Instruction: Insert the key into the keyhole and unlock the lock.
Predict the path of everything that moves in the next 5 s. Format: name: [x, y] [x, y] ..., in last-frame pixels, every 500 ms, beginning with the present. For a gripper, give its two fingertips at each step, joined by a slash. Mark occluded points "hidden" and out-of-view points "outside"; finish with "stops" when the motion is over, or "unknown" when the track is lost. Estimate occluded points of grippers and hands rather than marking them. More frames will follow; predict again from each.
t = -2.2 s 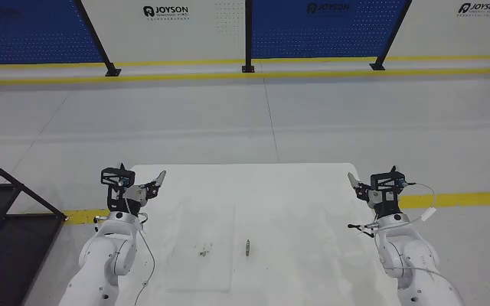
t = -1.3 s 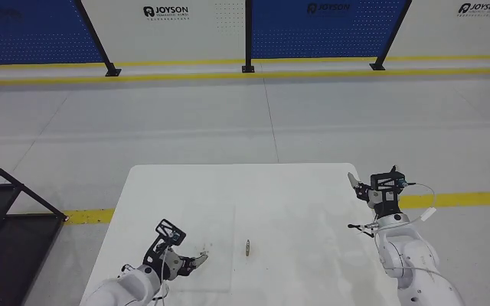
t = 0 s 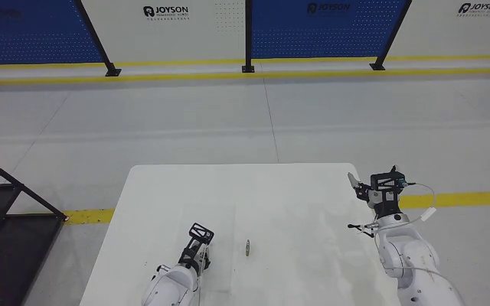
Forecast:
small metal key: hidden hidden hidden hidden [204, 239] [201, 234] [198, 229] [197, 227] [197, 227] [197, 227] [209, 226]
brass padlock: [247, 248] [247, 248] [247, 248] [247, 248] [247, 248] [247, 248] [247, 248] [247, 248] [247, 248] [248, 242] [255, 231]
left gripper: [199, 249]/[208, 252] [201, 250]/[206, 252] [203, 251]/[205, 252] [202, 243]/[205, 245] [201, 236]/[203, 239] [197, 231]/[199, 233] [194, 227]/[196, 228] [192, 225]/[194, 226] [192, 225]/[194, 226] [192, 225]/[194, 226] [204, 224]/[206, 225]
right gripper: [348, 173]/[394, 165] [348, 173]/[394, 165] [348, 173]/[394, 165] [348, 173]/[394, 165] [332, 187]/[376, 177] [292, 222]/[332, 205] [253, 257]/[287, 233] [235, 262]/[262, 241] [242, 252]/[252, 244] [245, 243]/[250, 240] [252, 231]/[257, 229]

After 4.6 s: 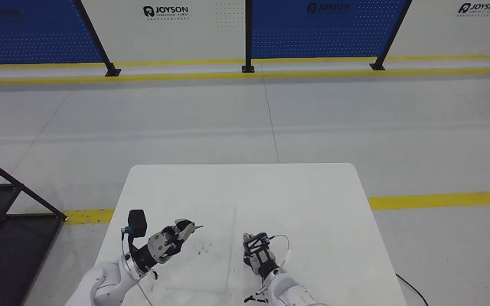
small metal key: [197, 227] [212, 226] [223, 226] [233, 226] [240, 227] [244, 228] stops
brass padlock: [248, 240] [257, 229] [264, 224] [263, 224] [261, 225] [261, 225] [256, 226] stops
left gripper: [192, 225]/[194, 226] [206, 224]/[209, 225] [217, 224]/[219, 225] [226, 224]/[229, 225] [233, 225]/[236, 226] [237, 226]/[240, 227] [238, 226]/[241, 227] [239, 221]/[244, 226] [240, 222]/[244, 226] stops
right gripper: [245, 241]/[250, 239] [254, 229]/[259, 227] [262, 224]/[266, 222] [261, 224]/[266, 222] [259, 225]/[264, 223] [258, 225]/[264, 223] [254, 226]/[259, 225] stops

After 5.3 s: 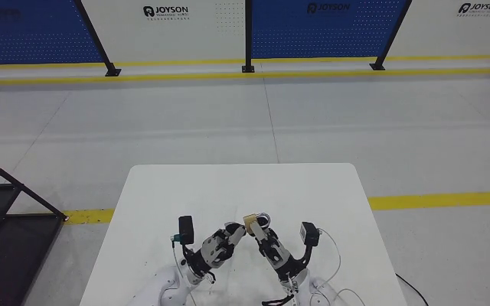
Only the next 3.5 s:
small metal key: [247, 226] [247, 226] [245, 226] [245, 225] [236, 226] [228, 237] [220, 249] [215, 256]
brass padlock: [256, 223] [255, 223] [256, 222] [257, 221] [244, 221] [234, 231] [224, 242] [218, 248]
left gripper: [243, 226]/[245, 227] [243, 226]/[245, 228] [241, 226]/[243, 228] [238, 221]/[247, 233] [190, 210]/[214, 243] [177, 209]/[201, 240] [163, 208]/[189, 237] [155, 207]/[181, 236]
right gripper: [253, 223]/[258, 221] [253, 222]/[258, 220] [253, 222]/[258, 220] [253, 221]/[259, 219] [239, 221]/[245, 217] [227, 236]/[239, 225] [214, 251]/[234, 233] [207, 260]/[230, 238]

